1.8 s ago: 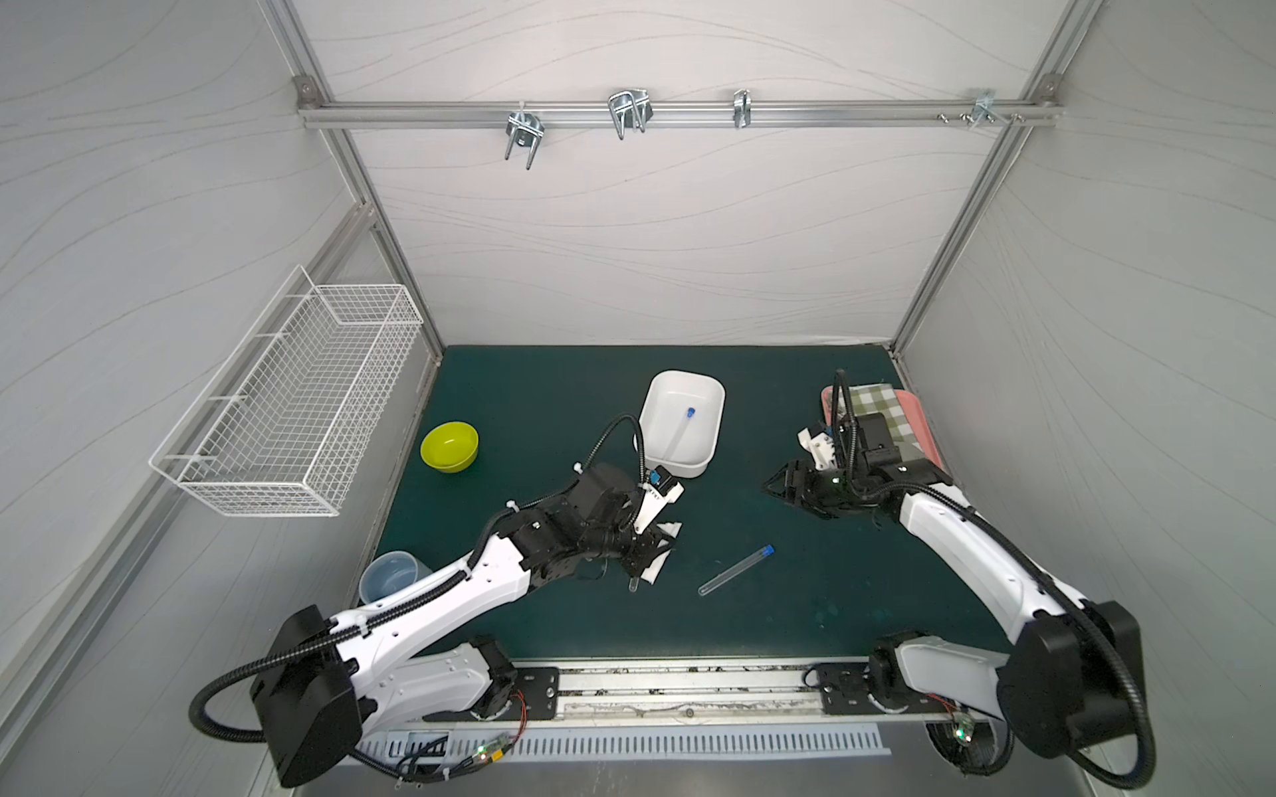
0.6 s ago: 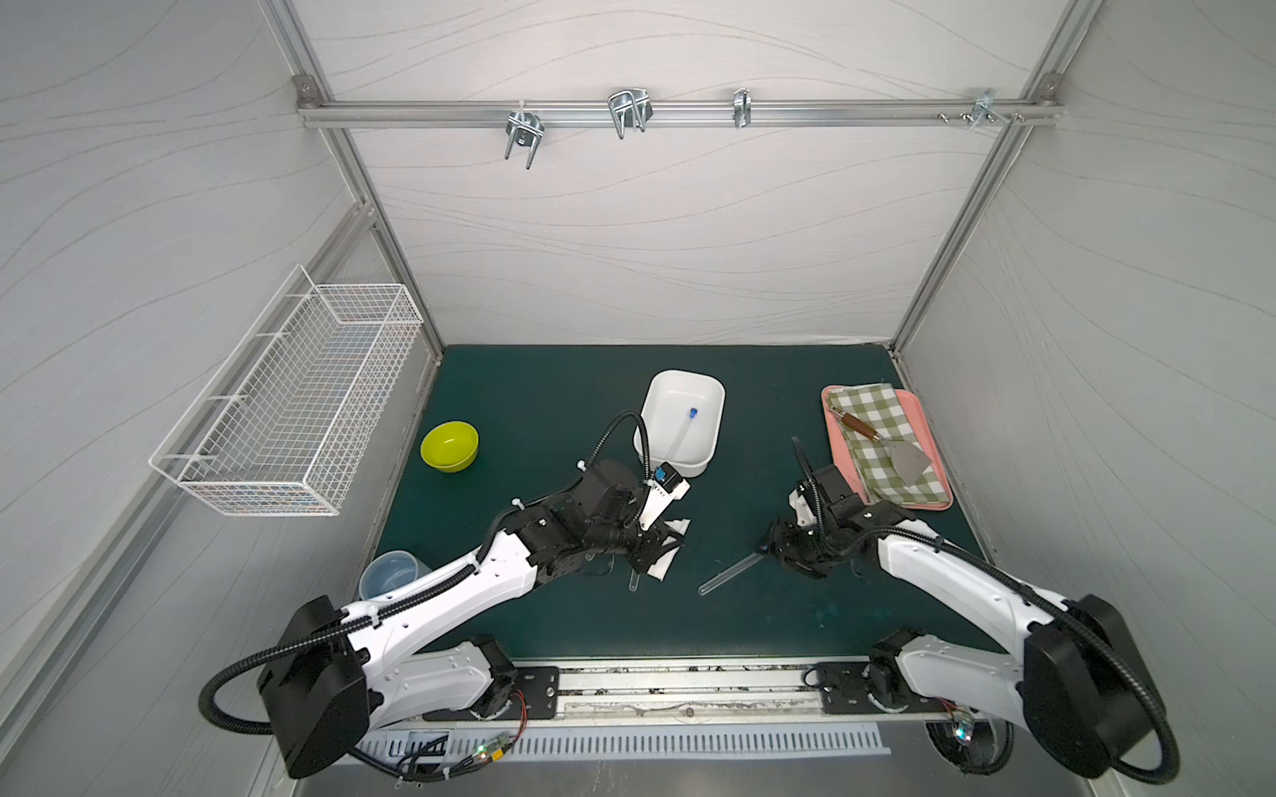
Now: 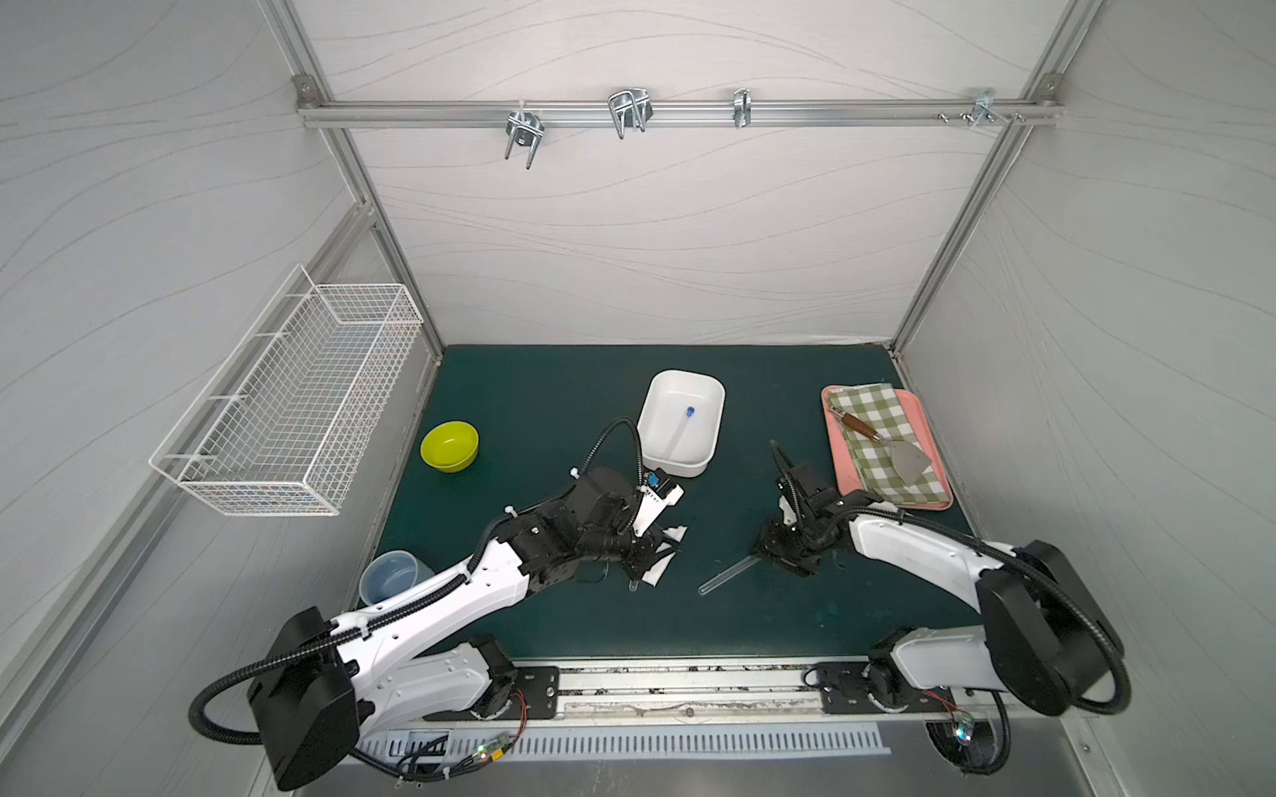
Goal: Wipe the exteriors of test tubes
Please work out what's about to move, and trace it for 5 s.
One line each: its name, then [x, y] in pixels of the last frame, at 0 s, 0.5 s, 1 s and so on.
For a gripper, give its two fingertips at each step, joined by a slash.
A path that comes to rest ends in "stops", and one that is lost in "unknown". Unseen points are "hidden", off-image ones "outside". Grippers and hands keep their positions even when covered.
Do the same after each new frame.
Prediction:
clear test tube with blue cap: [736, 570] [733, 567] [732, 567] [735, 570] [737, 574] [738, 574] [746, 586] [746, 594] [733, 577] [724, 556] [725, 550]
right gripper: [754, 548]/[762, 560] [754, 543]/[762, 555] [754, 541]/[762, 553] [757, 545]/[765, 556] [763, 548]/[771, 558] [768, 545]/[776, 555] [768, 548]/[778, 555] [764, 550]/[773, 557] [751, 536]/[760, 542] [738, 516]/[748, 522] [734, 510]/[744, 515]

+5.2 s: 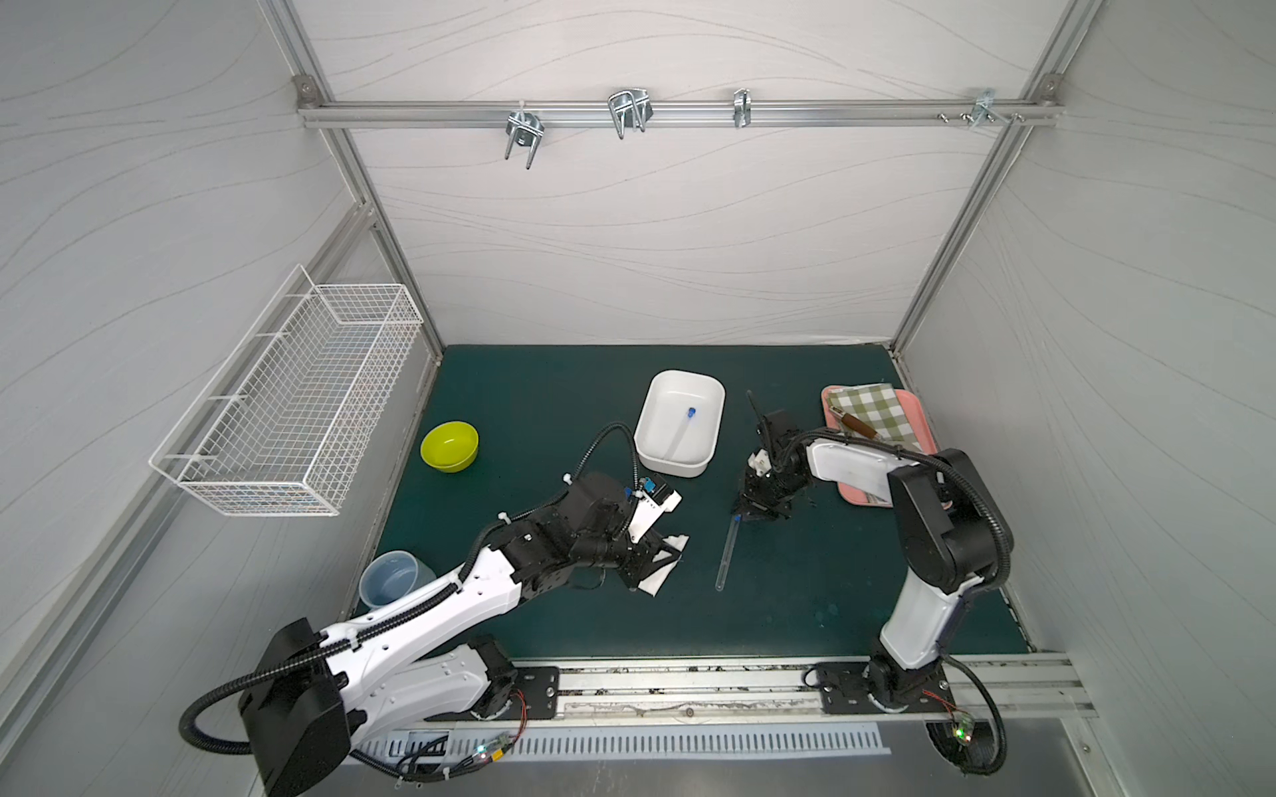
clear test tube with blue cap: [728, 550] [728, 550] [728, 550] [728, 552] [736, 554] [728, 552] [716, 528] [718, 511] [742, 520] [756, 527] [759, 528]
white wiping cloth: [660, 564] [660, 560] [660, 558] [660, 558] [660, 558] [660, 558] [673, 579] [679, 588] stops
left gripper: [680, 550]/[674, 560] [681, 546]/[675, 556] [682, 544]/[676, 554] [682, 544]/[676, 554] [682, 544]/[676, 554] [682, 544]/[676, 554] [688, 541]/[679, 558] [691, 543]/[680, 561] [697, 569]/[681, 587] [699, 582]/[684, 597] [698, 582]/[687, 593]
right gripper: [734, 510]/[744, 514] [732, 510]/[742, 513] [730, 518]/[740, 520] [730, 520]/[740, 522] [736, 520]/[746, 522] [730, 524]/[740, 528] [723, 497]/[731, 502] [727, 479]/[735, 485] [752, 488]/[760, 494] [766, 495]/[774, 501] [769, 498]/[777, 504]

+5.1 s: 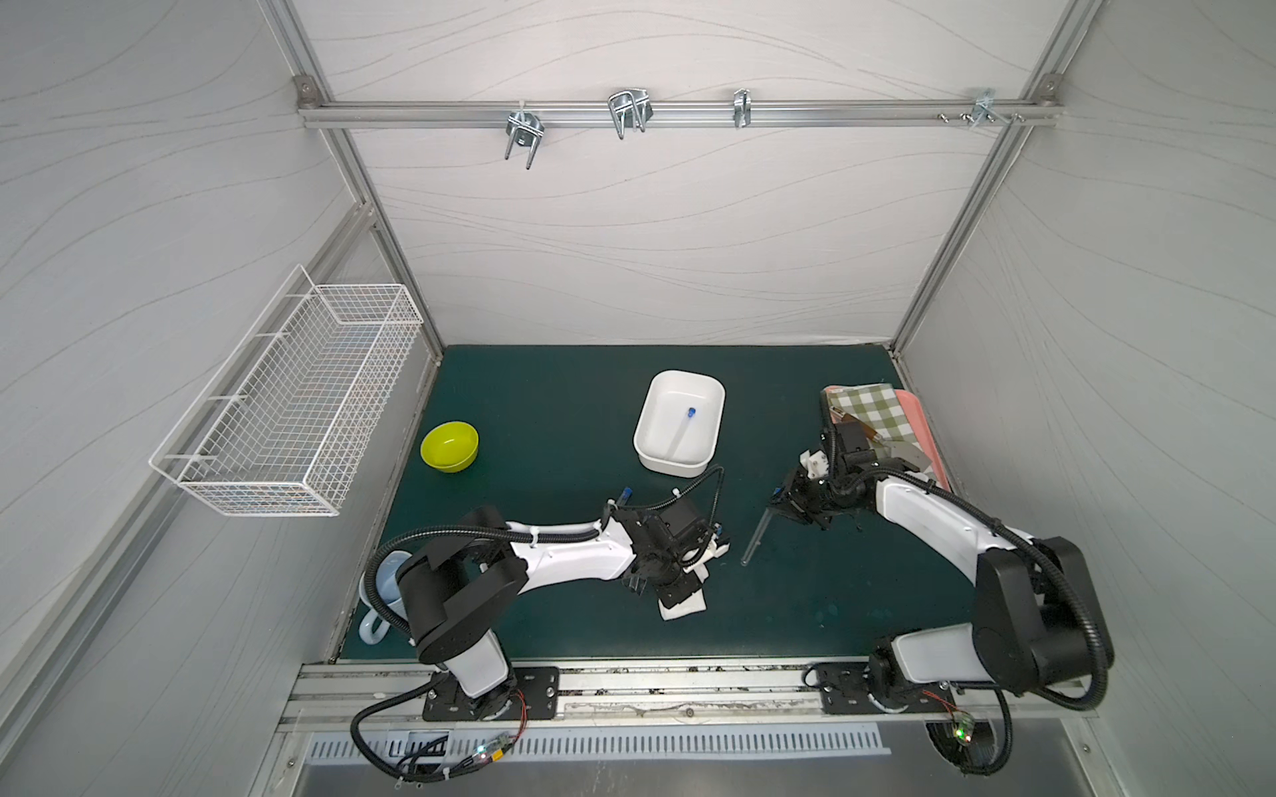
clear test tube with blue cap: [760, 528] [750, 524] [738, 518] [732, 514] [732, 512] [732, 511] [732, 509] stops
white wiping cloth: [682, 590] [709, 565] [724, 548] [726, 536] [721, 538] [719, 536] [718, 534] [719, 530] [722, 522] stops
left gripper: [698, 582]/[688, 592] [715, 556]/[708, 564] [730, 536]/[724, 545] [736, 525]/[729, 535] [736, 528]/[728, 539] [735, 526]/[727, 538] [734, 524]/[726, 536] [734, 520]/[726, 532] [737, 512]/[729, 524] stops
right gripper: [770, 498]/[778, 504] [760, 498]/[768, 504] [752, 494]/[759, 501] [750, 490]/[756, 498] [750, 488]/[756, 496] [750, 487]/[756, 495] [750, 485]/[756, 493] [750, 483]/[756, 491] stops

